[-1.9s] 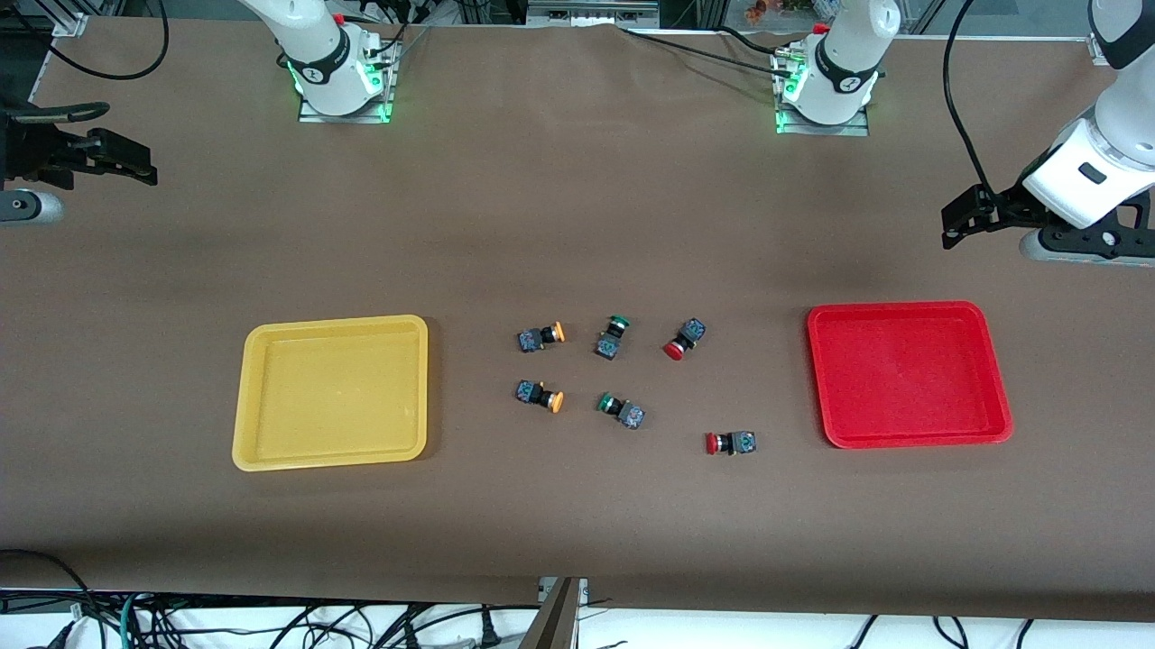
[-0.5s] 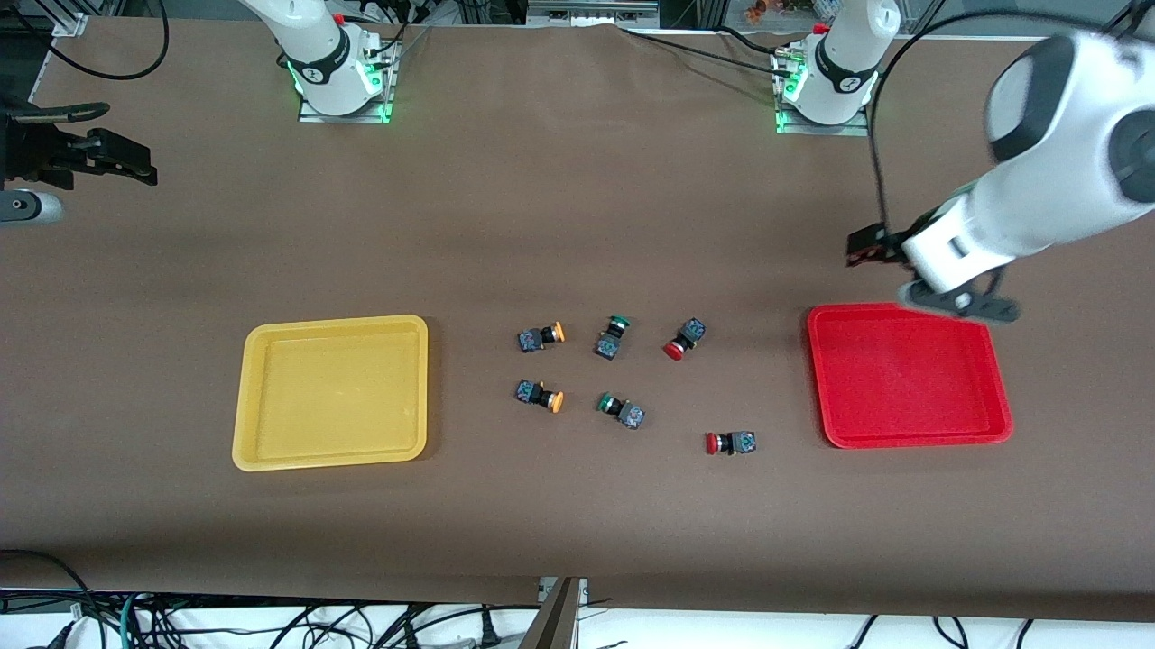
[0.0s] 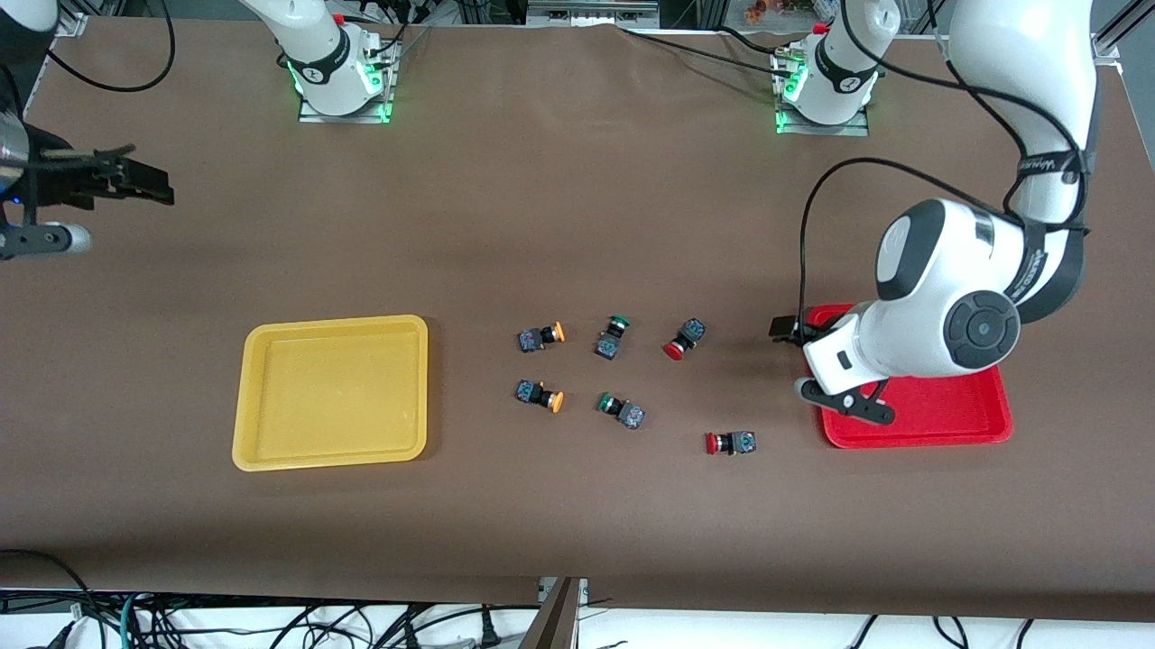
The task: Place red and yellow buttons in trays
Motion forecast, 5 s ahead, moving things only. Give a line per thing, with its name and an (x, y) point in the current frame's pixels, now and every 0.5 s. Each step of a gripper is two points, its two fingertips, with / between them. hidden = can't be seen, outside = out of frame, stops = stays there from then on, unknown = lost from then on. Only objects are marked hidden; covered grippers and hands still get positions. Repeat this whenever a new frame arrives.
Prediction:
red push button: (729, 442) (729, 442) (729, 442) (729, 442) (728, 440) (732, 439) (765, 435) (864, 400) (875, 382) hidden hidden
yellow push button: (540, 337) (540, 337) (540, 337) (540, 337) (540, 337) (540, 337) (540, 337) (541, 336) (524, 338) (437, 354) (350, 371)
robot's left gripper: (778, 333)/(831, 351) (761, 373)/(793, 416) (733, 400)/(747, 448) (730, 406)/(742, 454) (727, 409)/(738, 457) (728, 424)/(733, 450) (761, 427)/(767, 449) (855, 388)/(862, 410) (866, 371)/(872, 390) (869, 370)/(883, 407) (824, 346)/(850, 388)
robot's right gripper: (95, 202)/(168, 198) (172, 272)/(237, 263) (315, 318)/(373, 326) (428, 327)/(470, 355) (484, 332)/(518, 365) (504, 328)/(535, 361) (507, 325)/(538, 359) (515, 332)/(534, 354) (519, 342)/(534, 356) (410, 354)/(431, 362) (298, 379)/(321, 381)

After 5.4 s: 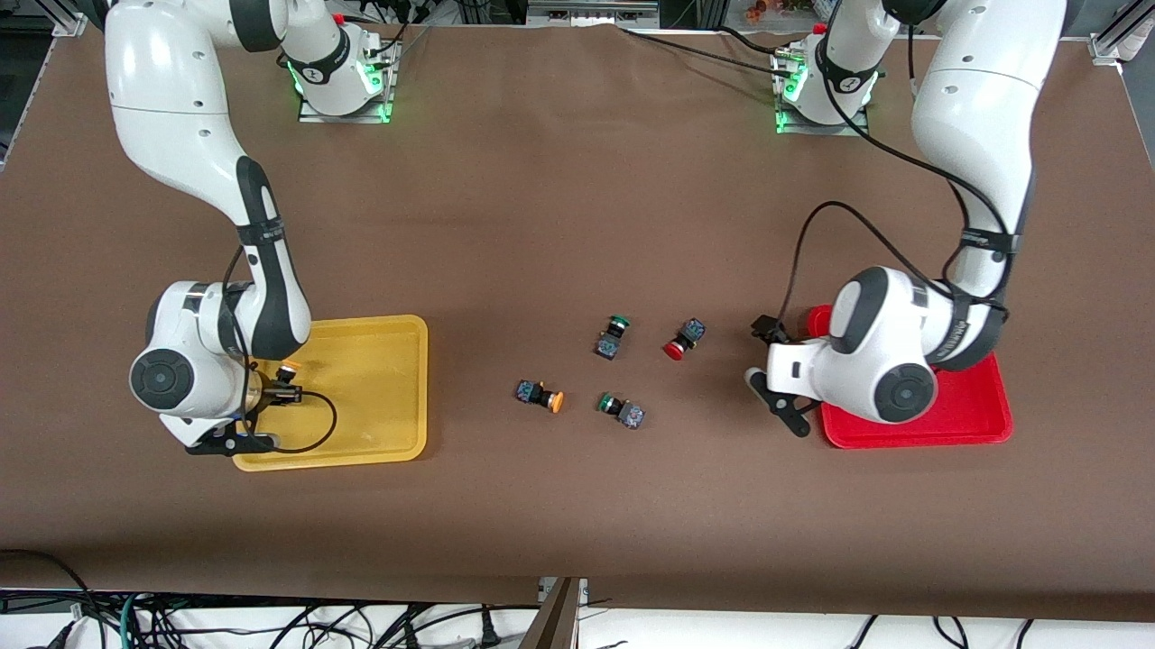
red push button: (684, 339) (684, 339) hidden hidden hidden hidden hidden hidden hidden (922, 370) hidden
yellow push button: (540, 395) (540, 395) (540, 395) (540, 395) (540, 395) (540, 395) (540, 395) (540, 395) (540, 395) (541, 391) (478, 378)
robot's left gripper: (755, 332)/(787, 368) (690, 326)/(726, 357) (679, 325)/(715, 354) (675, 325)/(705, 350) (699, 335)/(716, 348) (826, 344)/(843, 359) (911, 350)/(925, 368) (928, 351)/(944, 375) (913, 336)/(945, 378) (856, 314)/(906, 345) (803, 304)/(859, 323)
robot's right gripper: (266, 400)/(289, 399) (274, 397)/(317, 394) (331, 377)/(382, 382) (410, 362)/(453, 385) (479, 367)/(505, 404) (496, 371)/(510, 413) (515, 366)/(526, 410) (521, 368)/(530, 411) (524, 372)/(532, 413) (527, 384)/(534, 406) (468, 371)/(488, 387)

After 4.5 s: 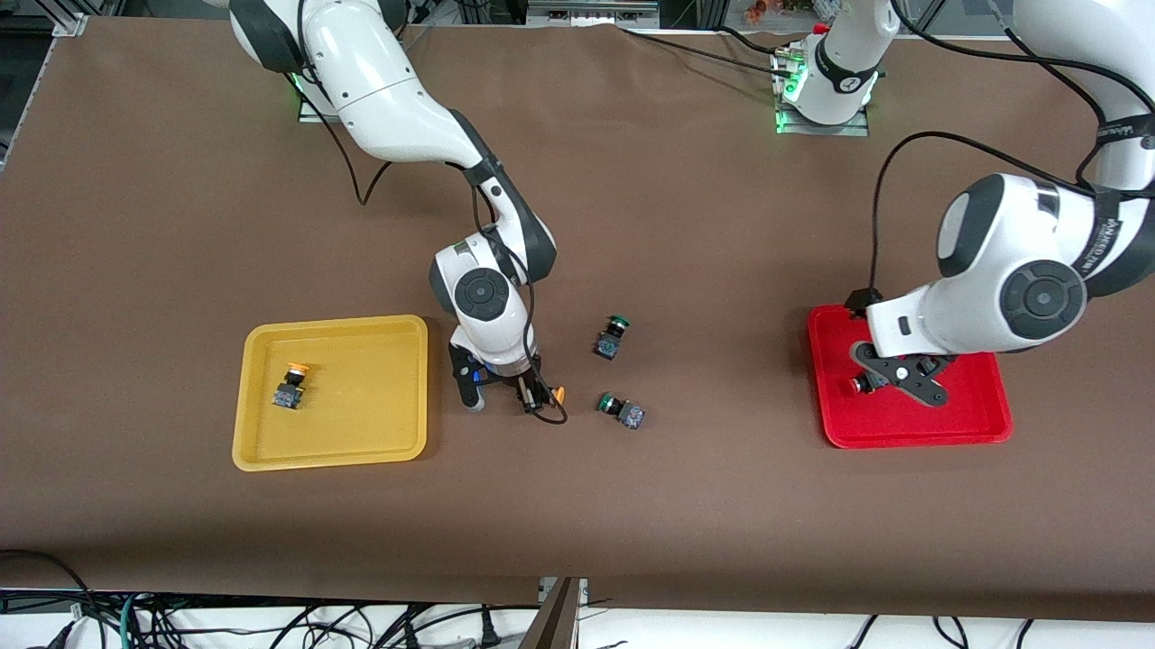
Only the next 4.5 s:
yellow push button: (541, 391) (476, 378) (408, 370) (360, 373) stops
robot's left gripper: (853, 314)/(904, 344) (803, 305)/(860, 324) (867, 298)/(937, 315) (926, 248)/(999, 247) (921, 242)/(989, 240) (918, 202)/(989, 202) (910, 204)/(982, 205) stops
robot's right gripper: (526, 383)/(534, 406) (465, 371)/(485, 387) (379, 378)/(405, 381) (344, 383)/(369, 381) (321, 390)/(363, 386) (248, 367)/(304, 360) (197, 313)/(260, 304) (119, 241)/(195, 230) (91, 178)/(172, 168) (93, 169)/(173, 163)

